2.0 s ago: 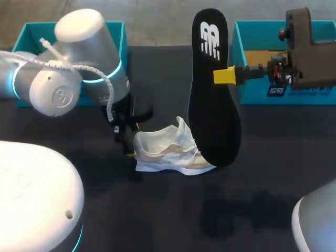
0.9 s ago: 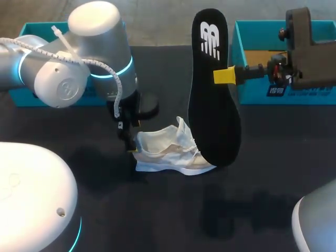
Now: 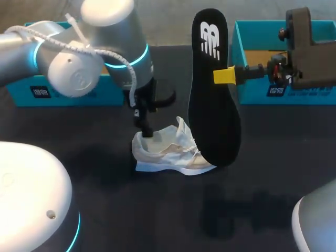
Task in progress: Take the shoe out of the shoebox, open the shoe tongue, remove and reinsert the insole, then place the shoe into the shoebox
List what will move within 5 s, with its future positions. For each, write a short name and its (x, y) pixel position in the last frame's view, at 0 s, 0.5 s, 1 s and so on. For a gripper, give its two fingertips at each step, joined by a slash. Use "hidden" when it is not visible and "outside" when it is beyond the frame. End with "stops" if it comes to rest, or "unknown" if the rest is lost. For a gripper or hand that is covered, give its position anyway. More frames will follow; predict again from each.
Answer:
white sneaker: (171, 151) (171, 151) (171, 151) (170, 150) (168, 145) (167, 137) (169, 133) (172, 133) (178, 134) (183, 134) (185, 134)
robot's left gripper: (152, 113)/(150, 137) (172, 115)/(169, 136) (177, 128)/(175, 143) (176, 136)/(176, 137) (173, 133)/(172, 133) (169, 126)/(168, 127) (176, 123)/(174, 123) (176, 126)/(174, 125) (184, 127)/(183, 127) (196, 130)/(195, 130) (211, 122)/(194, 123)

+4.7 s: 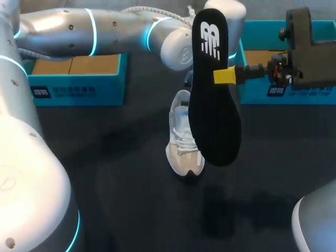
black and blue insole: (213, 91) (213, 91) (213, 91) (213, 91) (216, 88) (222, 81) (223, 68) (208, 65) (193, 67) (175, 72) (160, 74)
robot's left gripper: (201, 131)/(196, 130) (216, 112)/(190, 115) (208, 99)/(181, 107) (195, 91)/(170, 104) (194, 92)/(170, 107) (186, 82)/(165, 102) (172, 70)/(159, 95) (154, 61)/(150, 86) (144, 59)/(145, 84) (147, 60)/(151, 84) (153, 64)/(157, 83)
robot's right gripper: (214, 78)/(215, 77) (214, 78)/(215, 77) (214, 78)/(215, 77) (214, 78)/(215, 77) (215, 78)/(215, 77) (224, 65)/(224, 65) (226, 48)/(226, 48) (210, 43)/(210, 44) (198, 48)/(198, 49) (179, 55)/(179, 56) (166, 56)/(166, 56)

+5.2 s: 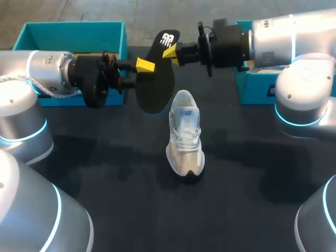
black and blue insole: (156, 74) (155, 75) (153, 72) (151, 70) (151, 69) (149, 67) (147, 65) (145, 62) (145, 65) (145, 67) (145, 74)
robot's left gripper: (154, 68)/(157, 81) (159, 74)/(159, 76) (156, 70)/(156, 72) (153, 68)/(153, 69) (153, 68)/(153, 69) (152, 66)/(152, 68) (146, 66)/(146, 68) (146, 61)/(146, 63) (147, 58)/(147, 59) (146, 59)/(145, 60) (146, 63)/(145, 63)
robot's right gripper: (163, 55)/(164, 56) (161, 58)/(162, 58) (167, 55)/(172, 72) (193, 65)/(198, 87) (208, 67)/(211, 89) stops

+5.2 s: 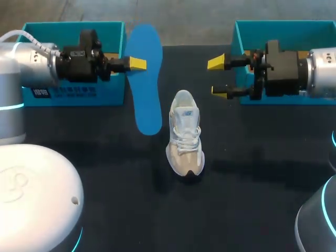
black and blue insole: (145, 78) (146, 83) (143, 81) (144, 77) (144, 78) (144, 79) (151, 79) (154, 77) (154, 72) stops
robot's left gripper: (146, 65)/(146, 64) (148, 69)/(148, 67) (149, 71)/(149, 69) (149, 73)/(149, 70) (150, 73)/(150, 71) (152, 69)/(152, 67) (153, 63)/(152, 61) (155, 61)/(155, 60) (154, 59)/(154, 58) (152, 59)/(152, 58) (151, 59)/(151, 58)
robot's right gripper: (208, 67)/(212, 89) (206, 61)/(213, 83) (194, 42)/(213, 63) (188, 26)/(212, 47) (185, 14)/(212, 35) (179, 14)/(210, 34) (176, 15)/(207, 35) stops

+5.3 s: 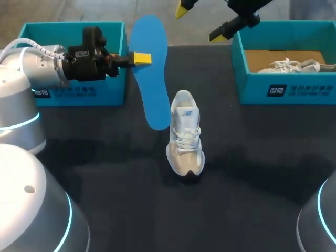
black and blue insole: (152, 70) (155, 73) (157, 76) stops
robot's left gripper: (151, 59)/(151, 58) (155, 60)/(155, 58) (158, 60)/(158, 58) stops
robot's right gripper: (177, 17)/(208, 37) (176, 22)/(208, 41) (163, 26)/(199, 40) (150, 29)/(189, 39) (140, 35)/(180, 39) (136, 35)/(176, 36) (132, 36)/(172, 37) (132, 36)/(172, 38) (132, 36)/(172, 38) (127, 33)/(167, 36) (133, 36)/(172, 45)

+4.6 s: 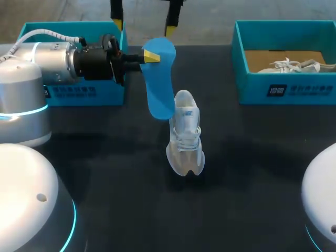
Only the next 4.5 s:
black and blue insole: (159, 77) (159, 77) (159, 77) (159, 77) (159, 77) (159, 77) (159, 77) (159, 77) (156, 70) (152, 51)
robot's left gripper: (160, 60)/(159, 58) (160, 60)/(159, 58) (160, 60)/(159, 58) (160, 60)/(159, 58) (160, 60)/(159, 58) (160, 60)/(159, 58) (160, 60)/(159, 58) (160, 60)/(159, 58) (157, 55)/(157, 54) (154, 44)/(154, 44)
robot's right gripper: (123, 30)/(163, 34) (140, 37)/(178, 47) (170, 36)/(203, 49) (182, 41)/(208, 58) (194, 45)/(210, 67) (204, 44)/(208, 68) stops

